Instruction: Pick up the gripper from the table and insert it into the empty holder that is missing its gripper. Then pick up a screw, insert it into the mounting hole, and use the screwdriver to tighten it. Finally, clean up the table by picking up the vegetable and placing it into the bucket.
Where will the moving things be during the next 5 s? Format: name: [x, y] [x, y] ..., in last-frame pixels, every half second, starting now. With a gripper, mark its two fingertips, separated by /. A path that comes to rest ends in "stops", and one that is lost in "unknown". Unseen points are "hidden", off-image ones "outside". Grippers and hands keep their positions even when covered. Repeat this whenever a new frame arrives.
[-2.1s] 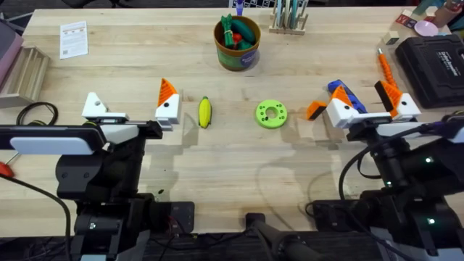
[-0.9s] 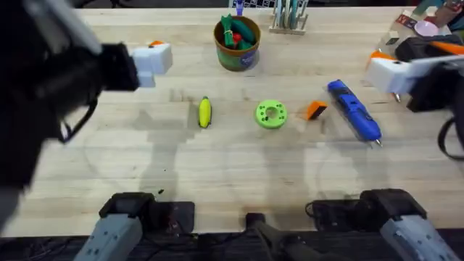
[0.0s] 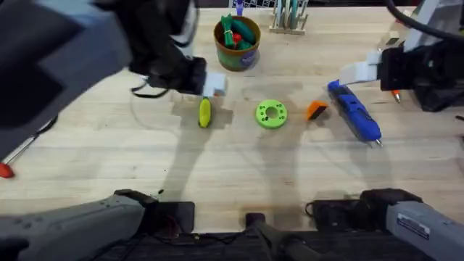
yellow toy corn: [205, 112] [205, 112] [195, 112] stops
robot's left gripper: [180, 88]/[215, 91] [189, 110]/[220, 111] [206, 111]/[206, 111] [210, 85]/[210, 85] [185, 62]/[222, 61] [178, 57]/[218, 62] [143, 22]/[192, 32] outside [139, 36]/[186, 49] [184, 81]/[218, 107] [212, 110]/[234, 142]

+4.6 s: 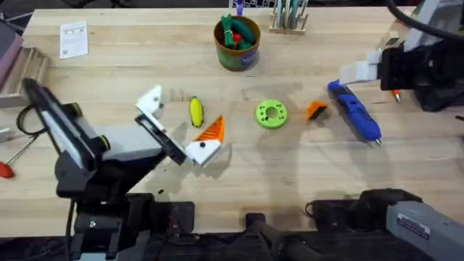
robot's left gripper: [192, 89]/[223, 116] [214, 112]/[236, 146] [221, 120]/[239, 159] stops
robot's right gripper: [346, 76]/[382, 74] [346, 76]/[382, 74] [346, 76]/[382, 74] [346, 76]/[382, 74] [346, 76]/[382, 74] [343, 91]/[378, 95] [314, 96]/[347, 104] [311, 100]/[341, 109] [306, 107]/[331, 114] [307, 105]/[330, 111] [317, 108]/[323, 109]

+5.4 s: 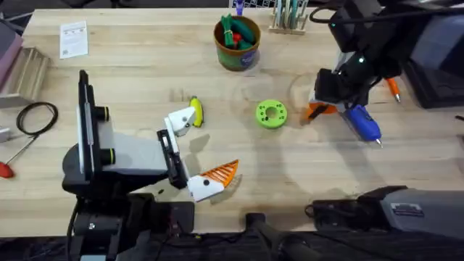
orange gripper finger: [316, 110] [307, 74] [262, 87] [231, 121] [220, 127] [215, 126] [211, 124] [209, 124] [209, 124] [207, 123] [205, 121]
robot's right gripper: [319, 107]/[319, 107] [326, 64]/[326, 64] [273, 96]/[273, 96] [245, 124]/[245, 124] [234, 127]/[234, 127] [226, 127]/[226, 127] [224, 124]/[224, 124] [222, 121]/[222, 121] [221, 123]/[221, 123] [220, 120]/[220, 120] [215, 120]/[215, 120]

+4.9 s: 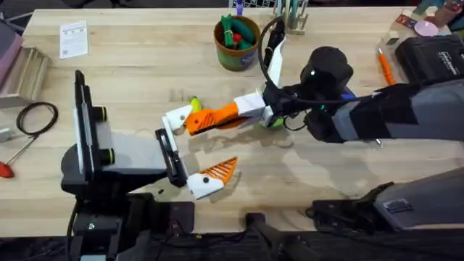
orange gripper finger: [205, 121] [204, 121] [204, 123] [206, 129] [205, 135] [203, 130] [202, 124] [199, 118] [195, 116] stops
robot's right gripper: [216, 120]/[216, 120] [213, 121]/[213, 121] [216, 128]/[216, 128] [220, 133]/[220, 133] [219, 137]/[219, 137] [216, 128]/[216, 128] [215, 124]/[215, 124] [208, 114]/[208, 114] [205, 114]/[205, 114] [198, 114]/[198, 114] [198, 113]/[198, 113]

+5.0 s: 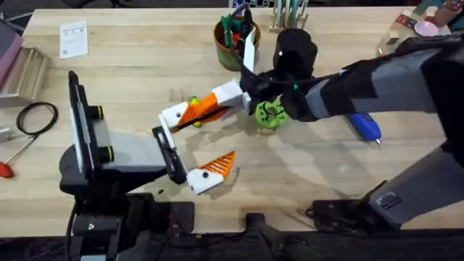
robot's right gripper: [198, 113]/[198, 113] [190, 104]/[198, 119] [218, 79]/[229, 97] [274, 84]/[301, 92] [266, 107]/[295, 97] [258, 117]/[280, 110] [258, 119]/[275, 114] [259, 119]/[272, 115] [263, 118]/[268, 117] [265, 117]/[265, 117] [268, 113]/[268, 113]

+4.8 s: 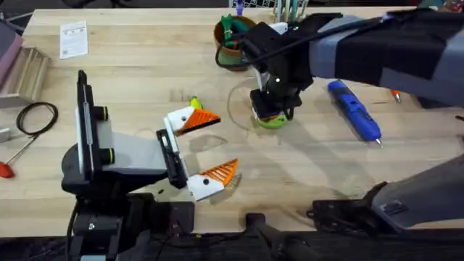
robot's right gripper: [267, 117]/[267, 117] [273, 90]/[273, 90] [259, 57]/[259, 57] [212, 82]/[212, 82] [187, 105]/[187, 105] [184, 111]/[184, 111] [184, 114]/[184, 114] [184, 115]/[184, 115] [184, 115]/[184, 115] [184, 117]/[184, 117] [191, 131]/[197, 85]

